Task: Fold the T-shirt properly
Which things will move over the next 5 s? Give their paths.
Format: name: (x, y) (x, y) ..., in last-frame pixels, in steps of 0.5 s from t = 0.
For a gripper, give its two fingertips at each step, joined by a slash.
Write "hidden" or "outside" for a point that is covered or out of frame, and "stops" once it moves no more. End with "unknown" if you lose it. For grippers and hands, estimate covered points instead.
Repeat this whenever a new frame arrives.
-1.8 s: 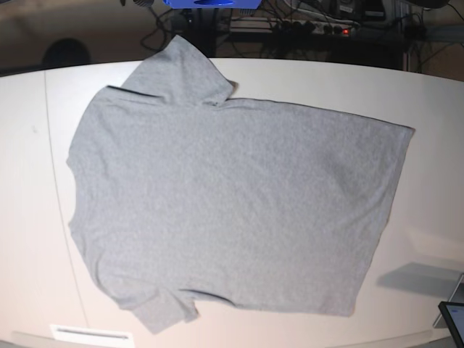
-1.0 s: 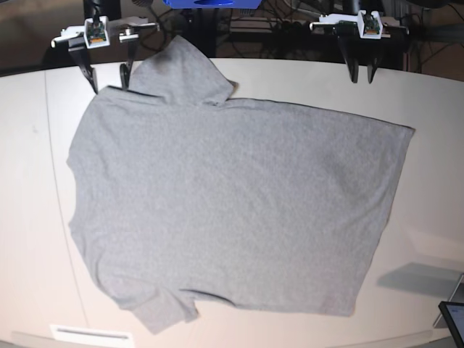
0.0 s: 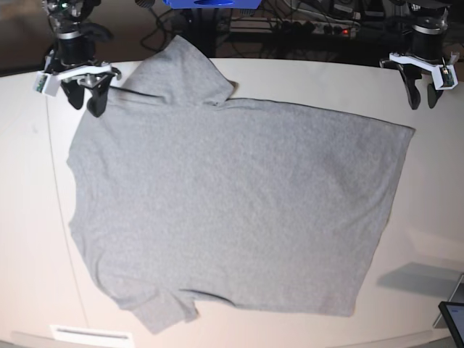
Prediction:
robot's left gripper: (425, 101)/(410, 102) (415, 96)/(399, 96) (415, 96)/(399, 97) (414, 96)/(399, 96) (415, 95)/(399, 95) (457, 81)/(432, 87) (451, 95)/(429, 102) (420, 123)/(398, 126) (417, 112)/(394, 115) (429, 100)/(402, 108) (443, 109)/(414, 116)
robot's right gripper: (97, 115)/(81, 108) (82, 108)/(75, 96) (104, 111)/(98, 99) (107, 119)/(101, 106) (105, 110)/(104, 109) (108, 110)/(108, 109) (111, 109)/(110, 108) (111, 112)/(110, 111) (108, 115)/(108, 114) (109, 116)/(109, 116) (111, 119)/(111, 118)

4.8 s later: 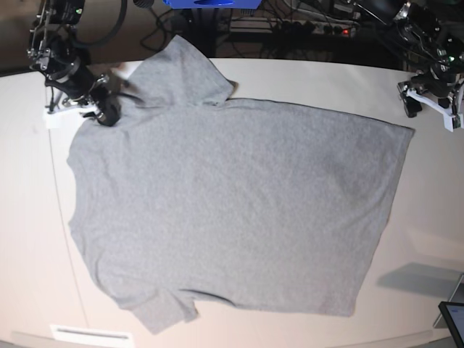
grey T-shirt: (225, 194) (225, 194) (225, 194) (225, 194) (225, 194) (227, 194) (233, 191) (238, 189) (242, 210) (238, 213) (236, 219)
robot's left gripper: (435, 103)/(406, 110) (438, 112)/(411, 122) (426, 125)/(397, 133) (413, 134)/(386, 142) (403, 134)/(384, 138) (393, 136)/(392, 136) (403, 119)/(402, 119) (414, 125)/(412, 125) (424, 141)/(423, 141) (413, 162)/(412, 163) (415, 170)/(414, 171)
robot's right gripper: (111, 118)/(111, 117) (111, 119)/(111, 118) (111, 121)/(110, 121) (111, 123)/(110, 122) (110, 126)/(110, 125) (110, 126)/(109, 125) (102, 127)/(101, 126) (105, 146)/(104, 145) (107, 176)/(106, 175) (102, 190)/(102, 190) (98, 198)/(97, 197)

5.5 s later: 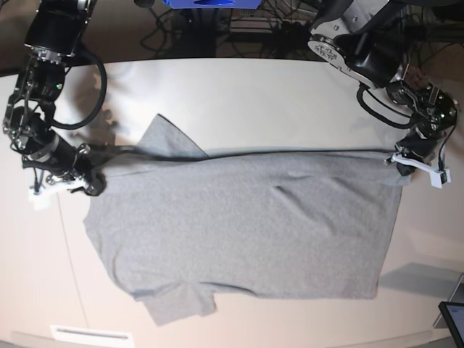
grey T-shirt: (237, 222) (234, 225) (232, 226) (230, 227) (227, 228) (225, 228) (225, 228) (225, 228) (225, 228) (225, 228) (228, 231)
robot's left gripper: (400, 170)/(398, 170) (401, 181)/(399, 181) (401, 203)/(400, 203) (381, 208)/(379, 209) (381, 207)/(379, 207) (398, 206)/(384, 210) (417, 171)/(400, 173) (416, 155)/(398, 157) stops
robot's right gripper: (98, 192)/(97, 191) (94, 195)/(93, 194) (112, 205)/(111, 204) (97, 205)/(96, 205) (93, 209)/(92, 208) (85, 221)/(75, 214) (119, 159)/(111, 150) (138, 126)/(131, 116) (161, 133)/(153, 124) (158, 131)/(158, 130) (159, 172)/(158, 171)

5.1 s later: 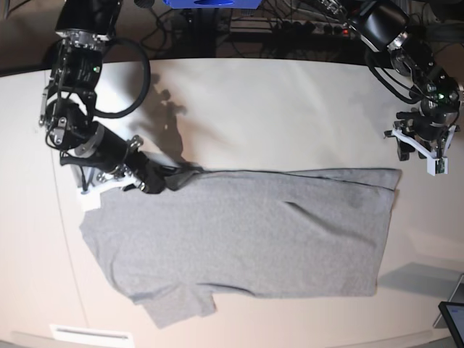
robot's left gripper: (415, 153)/(398, 154) (412, 144)/(395, 145) (411, 135)/(394, 136) (411, 130)/(394, 131) (409, 126)/(392, 127) (409, 126)/(392, 127) (410, 128)/(393, 128) (410, 128)/(393, 128) (412, 128)/(395, 129) (407, 155)/(393, 160) (403, 189)/(390, 196)
robot's right gripper: (159, 187)/(159, 186) (184, 230)/(183, 229) (199, 247)/(198, 246) (186, 255)/(185, 254) (180, 274)/(179, 273) (172, 286)/(172, 285) (165, 293)/(164, 293) (166, 291)/(162, 287) (173, 282)/(165, 274) (169, 191)/(158, 186) (164, 156)/(153, 152)

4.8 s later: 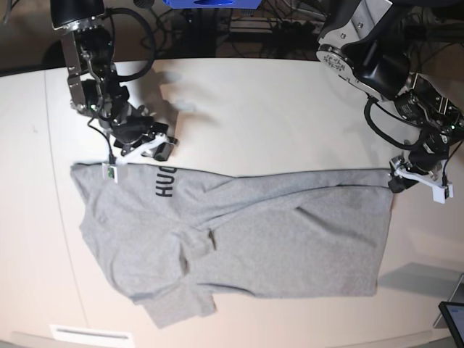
grey T-shirt: (228, 234) (228, 234) (228, 234) (228, 234) (228, 234) (228, 234) (229, 234) (229, 235) (232, 235) (239, 234) (246, 234)
robot's left gripper: (402, 180)/(389, 186) (397, 187)/(385, 193) (394, 189)/(383, 196) (389, 200)/(377, 207) (383, 200)/(382, 200) (389, 222)/(388, 222) (394, 226)/(393, 227) (373, 236)/(373, 236) (396, 224)/(395, 225) (400, 225)/(399, 226) (410, 220)/(404, 229)
robot's right gripper: (165, 158)/(153, 154) (165, 153)/(153, 150) (165, 151)/(153, 148) (164, 151)/(153, 147) (164, 151)/(153, 147) (164, 151)/(153, 147) (163, 148)/(151, 145) (162, 144)/(151, 141) stops

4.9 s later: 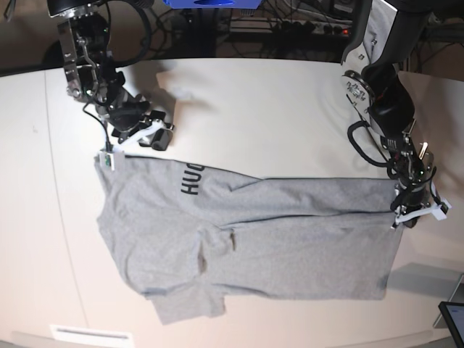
grey T-shirt: (246, 234) (246, 234) (246, 234) (246, 234) (246, 234) (246, 233) (247, 227) (247, 222) (246, 222) (246, 222) (242, 216)
robot's left gripper: (408, 222)/(405, 227) (413, 220)/(406, 230) (403, 217)/(391, 223) (397, 207)/(382, 211) (394, 201)/(375, 207) (392, 191)/(373, 195) (403, 172)/(383, 175) (406, 149)/(387, 153) (415, 189)/(397, 194) (399, 185)/(382, 188) (396, 174)/(378, 175)
robot's right gripper: (161, 144)/(150, 140) (161, 144)/(150, 141) (150, 161)/(137, 159) (171, 184)/(153, 186) (172, 183)/(151, 186) (157, 181)/(137, 182) (155, 168)/(135, 170) (154, 156)/(135, 158) (155, 156)/(135, 159) (154, 156)/(134, 159) (139, 157)/(119, 158)

